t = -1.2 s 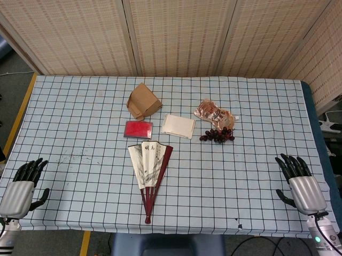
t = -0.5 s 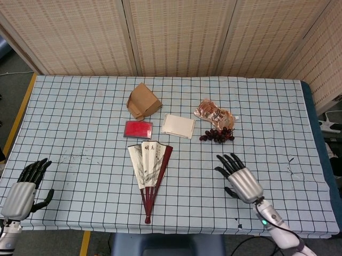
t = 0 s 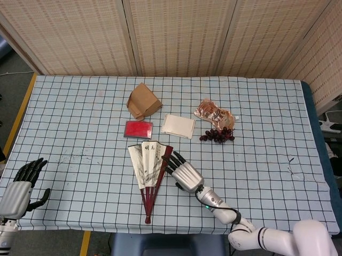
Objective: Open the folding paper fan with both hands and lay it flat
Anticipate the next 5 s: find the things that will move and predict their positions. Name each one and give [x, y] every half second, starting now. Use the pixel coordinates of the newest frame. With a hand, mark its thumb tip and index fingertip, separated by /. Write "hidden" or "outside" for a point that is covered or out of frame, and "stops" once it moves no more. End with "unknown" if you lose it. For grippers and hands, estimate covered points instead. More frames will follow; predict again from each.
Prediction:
folding paper fan with dark red ribs: [150, 171] [150, 171] [147, 171] [141, 165] [133, 158] [128, 156] [125, 157] [123, 157] [124, 154] [128, 147] [133, 145]
left robot hand: [49, 189]/[47, 161] [47, 190]/[46, 162] [49, 191]/[49, 163] [65, 193]/[66, 168] [95, 183]/[91, 162] [109, 170]/[105, 156] [114, 165]/[114, 153] [117, 164]/[115, 151] [114, 159]/[114, 146] [102, 155]/[103, 142] [96, 156]/[96, 142]
right robot hand: [176, 183]/[166, 169] [164, 182]/[155, 171] [155, 179]/[150, 169] [147, 170]/[146, 162] [140, 161]/[140, 154] [136, 157]/[136, 151] [134, 155]/[135, 150] [132, 155]/[133, 150] [134, 154]/[135, 149] [140, 148]/[141, 143] [149, 146]/[149, 141]

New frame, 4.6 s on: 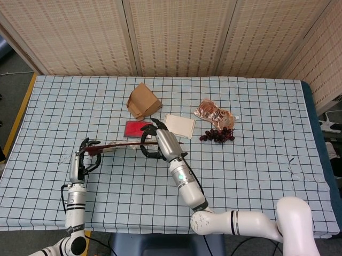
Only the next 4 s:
folding paper fan with dark red ribs: [129, 146] [135, 145] [132, 146] [132, 150] [132, 157] [129, 166] [132, 169] [137, 169] [137, 169]
left robot hand: [99, 154]/[100, 142] [95, 156]/[95, 142] [93, 159]/[93, 150] [96, 165]/[95, 152] [98, 176]/[93, 154] [96, 188]/[94, 162] [93, 190]/[98, 165] [86, 184]/[93, 159] [67, 177]/[66, 149]
right robot hand: [142, 146]/[142, 141] [151, 146]/[151, 141] [164, 154]/[164, 148] [176, 166]/[175, 160] [188, 182]/[179, 166] [201, 193]/[186, 168] [211, 193]/[198, 167] [222, 190]/[211, 162] [238, 188]/[230, 159]

